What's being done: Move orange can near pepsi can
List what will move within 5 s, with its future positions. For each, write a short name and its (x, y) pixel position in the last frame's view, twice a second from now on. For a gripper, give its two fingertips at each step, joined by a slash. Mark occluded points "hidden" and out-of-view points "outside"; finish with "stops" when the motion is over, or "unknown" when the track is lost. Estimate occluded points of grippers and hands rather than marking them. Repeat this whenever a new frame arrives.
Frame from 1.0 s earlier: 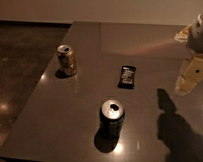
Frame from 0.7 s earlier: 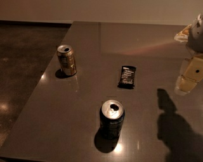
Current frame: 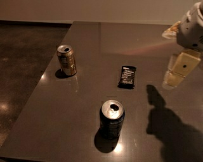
orange can: (67, 60) (67, 60) (67, 60) (67, 60) (67, 60) (67, 60) (67, 60) (68, 60) (70, 60) (80, 59) (89, 60)
robot gripper: (167, 87)/(163, 35) (143, 85)/(140, 37) (119, 82)/(117, 38) (97, 79)/(98, 40) (81, 76)/(84, 42) (68, 75)/(74, 40) (62, 72)/(68, 41) (60, 68)/(65, 43) (64, 61)/(68, 45) (76, 61)/(77, 45) (87, 62)/(85, 45)

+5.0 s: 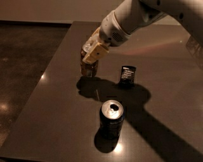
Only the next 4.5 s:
orange can: (89, 60) (94, 65) (100, 71) (106, 76) (112, 83) (117, 89) (120, 93) (120, 95) (121, 97) (119, 95)
robot gripper: (87, 62)/(85, 45) (93, 67)/(90, 48) (100, 73)/(95, 54) (108, 79)/(100, 60) (115, 86)/(105, 67) (122, 94)/(109, 74) (124, 98)/(110, 78) (125, 100)/(111, 81) (126, 103)/(111, 83) (131, 108)/(106, 73)

